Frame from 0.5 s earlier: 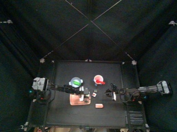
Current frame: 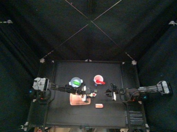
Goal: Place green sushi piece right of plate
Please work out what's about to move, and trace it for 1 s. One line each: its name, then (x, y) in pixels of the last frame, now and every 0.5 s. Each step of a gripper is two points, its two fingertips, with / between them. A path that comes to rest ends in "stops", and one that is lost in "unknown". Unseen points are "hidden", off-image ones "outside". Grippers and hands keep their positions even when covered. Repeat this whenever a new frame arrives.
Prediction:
green sushi piece: (91, 95) (93, 97) (94, 99)
left gripper: (93, 96)/(93, 93) (95, 99)/(95, 96) (96, 101)/(96, 98)

